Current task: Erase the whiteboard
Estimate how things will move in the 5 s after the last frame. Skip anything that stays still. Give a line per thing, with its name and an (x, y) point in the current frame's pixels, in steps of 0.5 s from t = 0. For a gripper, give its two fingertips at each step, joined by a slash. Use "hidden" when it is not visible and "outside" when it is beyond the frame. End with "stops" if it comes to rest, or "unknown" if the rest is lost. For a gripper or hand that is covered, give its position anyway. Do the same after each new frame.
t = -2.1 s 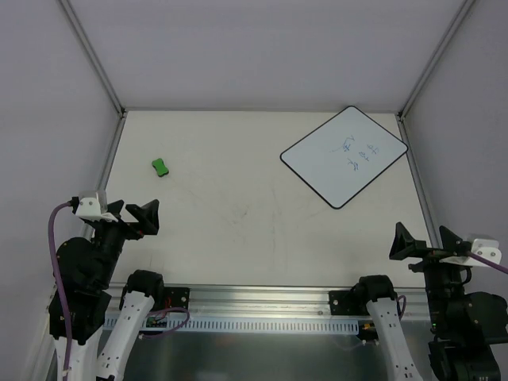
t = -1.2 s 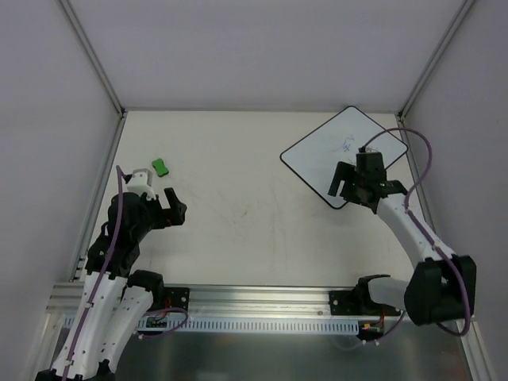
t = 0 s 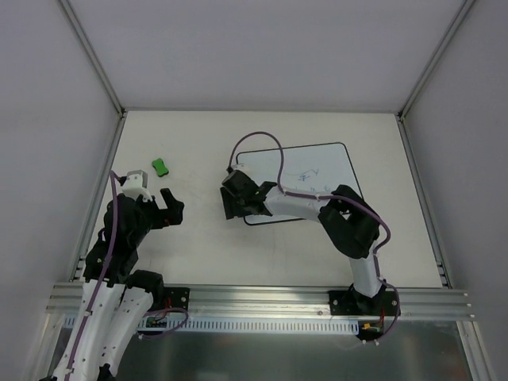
black-framed whiteboard: (298, 183) (283, 198) (282, 198) (269, 198) (250, 199) (246, 198) stops
green bone-shaped eraser: (160, 167) (160, 167) (160, 167) (160, 167) (160, 167) hidden (160, 167) (160, 167) (158, 169) (168, 170) (197, 175)
robot's left gripper: (153, 205)/(182, 202) (151, 206)/(180, 202) (151, 206)/(180, 202) (152, 206)/(181, 203) (156, 205)/(184, 199) (151, 178)/(175, 167) (148, 174)/(167, 164) (153, 168)/(164, 162) (153, 169)/(161, 165) (157, 167)/(160, 166) (197, 178)/(202, 178)
robot's right gripper: (229, 213)/(245, 209) (259, 191)/(281, 189) (331, 196)/(350, 204) (317, 206)/(328, 210) (302, 215)/(310, 217) (300, 212)/(305, 214) stops

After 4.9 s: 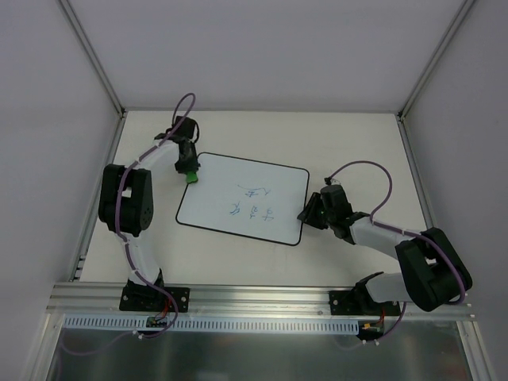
green bone-shaped eraser: (190, 174) (220, 181) (245, 191) (258, 202) (226, 195) (253, 197) (270, 209) (222, 200) (244, 206) (255, 211) (227, 209)
robot's left gripper: (188, 172)/(193, 171) (214, 183)/(218, 183) (275, 195)/(279, 196) (262, 201)/(266, 202) (216, 191)/(221, 191) (252, 197)/(256, 197) (270, 207)/(275, 208) (221, 198)/(226, 197) (219, 203)/(224, 203) (275, 216)/(280, 217) (231, 207)/(236, 207)

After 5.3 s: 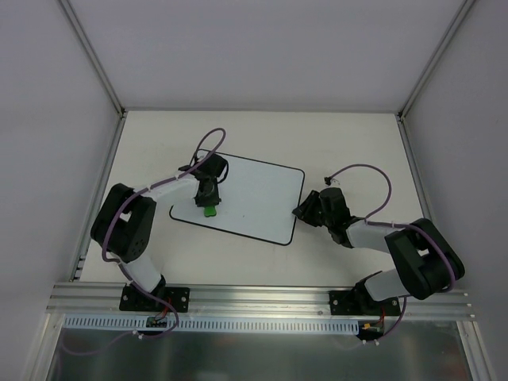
black-framed whiteboard: (239, 196) (239, 196) (233, 196) (227, 196) stops
green bone-shaped eraser: (210, 207) (255, 214) (253, 215) (222, 212) (217, 210) (248, 218) (248, 211) (229, 196) (283, 204) (303, 221) (311, 233)
robot's left gripper: (208, 204)/(213, 204) (254, 208)/(259, 208) (262, 217)/(267, 218) (219, 212)/(224, 212) (207, 208)/(212, 208) (255, 215)/(260, 215) (256, 212)/(260, 213) (225, 192)/(230, 192) (282, 195)/(287, 196) (302, 221)/(312, 226) (280, 196)/(307, 207)
robot's right gripper: (294, 211)/(299, 213) (294, 211)/(299, 213) (294, 212)/(299, 214) (294, 212)/(299, 214) (287, 213)/(293, 215) (278, 208)/(287, 212) (277, 209)/(286, 213) (290, 217)/(311, 224) (328, 225)/(353, 233) (343, 229)/(368, 236) (354, 226)/(381, 233)

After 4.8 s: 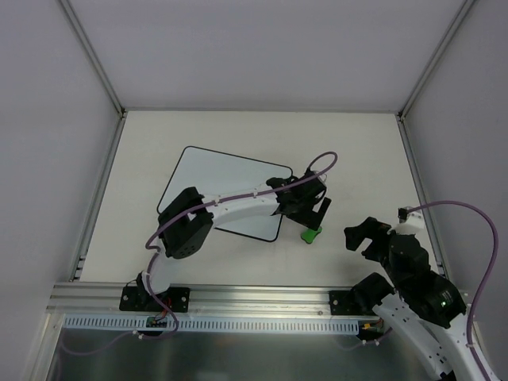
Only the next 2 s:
robot's left gripper: (291, 214)/(316, 226) (216, 165)/(245, 165) (139, 180)/(170, 173) (120, 203)/(152, 196) (117, 208)/(149, 201)
robot's right gripper: (348, 228)/(374, 236) (360, 217)/(392, 223) (378, 204)/(414, 210) (397, 215)/(434, 220) (399, 217)/(436, 221)

